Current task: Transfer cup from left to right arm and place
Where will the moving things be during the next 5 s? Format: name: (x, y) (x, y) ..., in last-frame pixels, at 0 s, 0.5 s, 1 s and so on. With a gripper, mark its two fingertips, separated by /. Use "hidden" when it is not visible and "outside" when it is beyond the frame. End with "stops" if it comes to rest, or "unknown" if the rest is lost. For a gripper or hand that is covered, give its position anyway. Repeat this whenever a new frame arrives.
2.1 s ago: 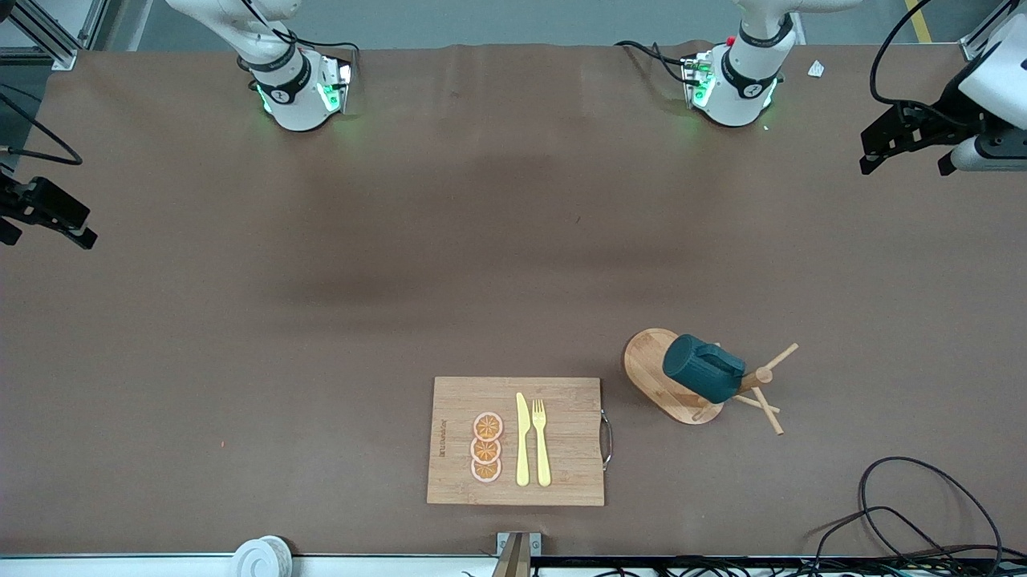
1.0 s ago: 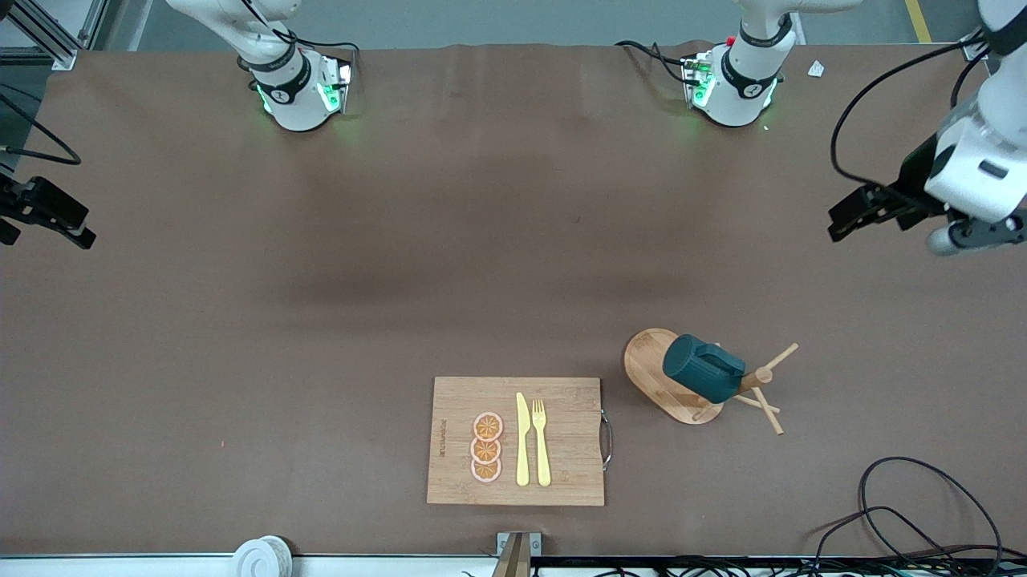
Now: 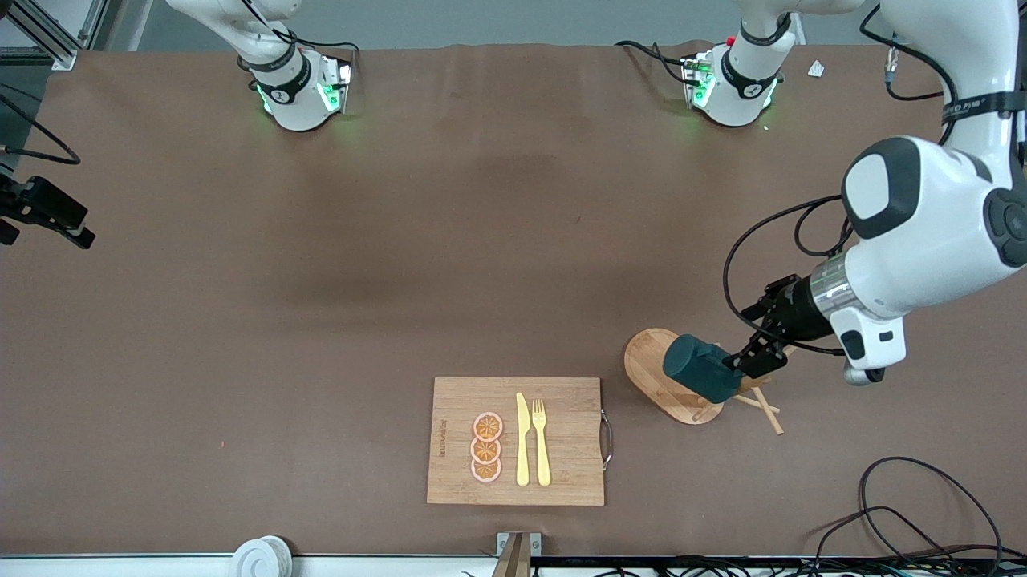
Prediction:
dark teal cup: (703, 369) (703, 369) (703, 369) (703, 369) (702, 370) (665, 353) (611, 328) (562, 317) (536, 319) stops
robot's left gripper: (729, 364)/(744, 319) (708, 380)/(719, 332) (698, 386)/(709, 339) (693, 385)/(703, 341) (695, 386)/(704, 345) (664, 376)/(678, 337) (597, 340)/(622, 307) (536, 318)/(571, 295) (506, 312)/(543, 295) (509, 318)/(546, 300) (510, 323)/(546, 306)

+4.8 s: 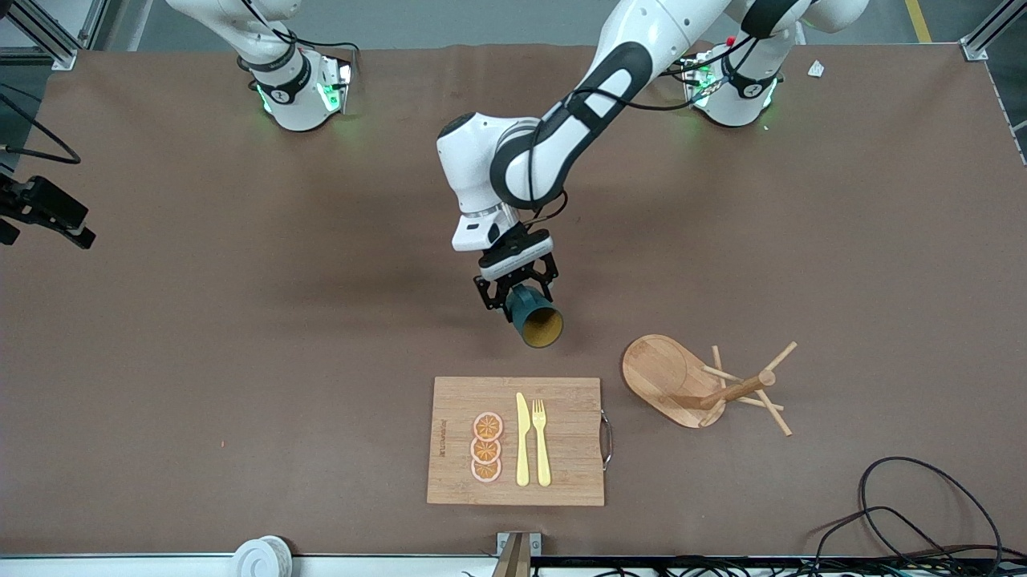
dark teal cup: (534, 317) (525, 312) (508, 298) (489, 279) (489, 279) (489, 279) (489, 279) (489, 279) (489, 279) (489, 279) hidden
robot's left gripper: (511, 320)/(547, 302) (509, 319)/(545, 303) (491, 304)/(526, 293) (467, 281)/(507, 272) (448, 253)/(488, 239) (438, 208)/(478, 186) (518, 245)/(562, 214) (684, 310)/(733, 272) (773, 323)/(826, 288) (836, 286)/(900, 263) (877, 221)/(950, 213)
robot's right gripper: (16, 241)/(87, 244) (13, 240)/(85, 245) (12, 239)/(83, 244) (10, 239)/(81, 243) (8, 238)/(79, 243) (12, 239)/(82, 243) (105, 278)/(160, 279) (247, 302)/(295, 307) (396, 293)/(437, 313) (470, 273)/(506, 297) (492, 283)/(516, 301)

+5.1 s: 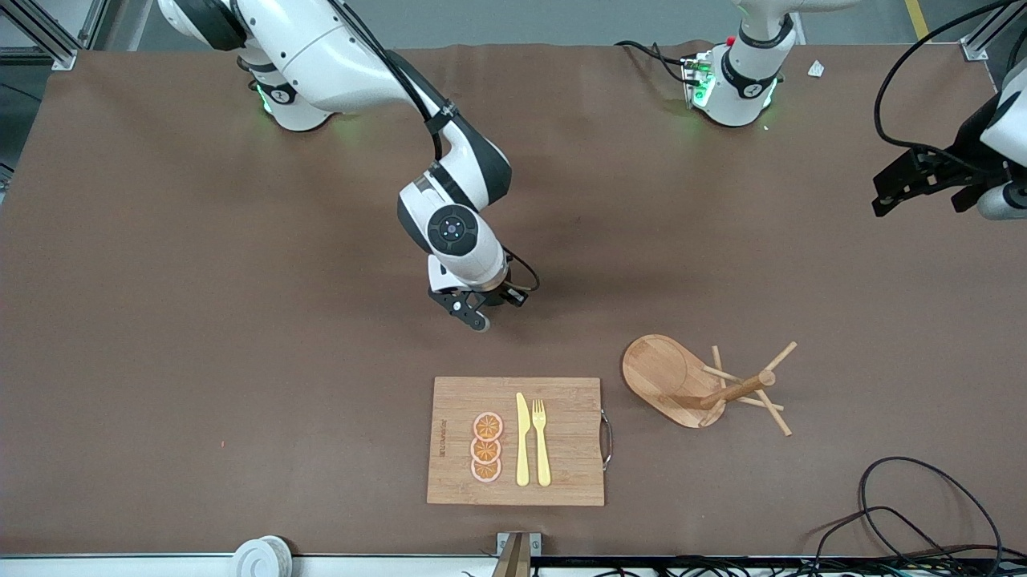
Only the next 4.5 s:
dark teal cup: hidden hidden (306, 364) (236, 370) stops
robot's left gripper: (880, 209)/(953, 206) (871, 185)/(940, 185) (871, 186)/(942, 186) (872, 182)/(943, 182) (868, 185)/(938, 185) (875, 184)/(947, 183) (876, 183)/(948, 182) (877, 182)/(949, 181) (879, 182)/(952, 181) (860, 172)/(932, 172)
robot's right gripper: (495, 286)/(513, 299) (489, 300)/(491, 301) (330, 363)/(332, 363) (246, 373)/(248, 373) (237, 371)/(241, 372) (178, 394)/(218, 399) (89, 347)/(152, 349) (30, 273)/(104, 275) (27, 255)/(101, 257) (28, 249)/(101, 251)

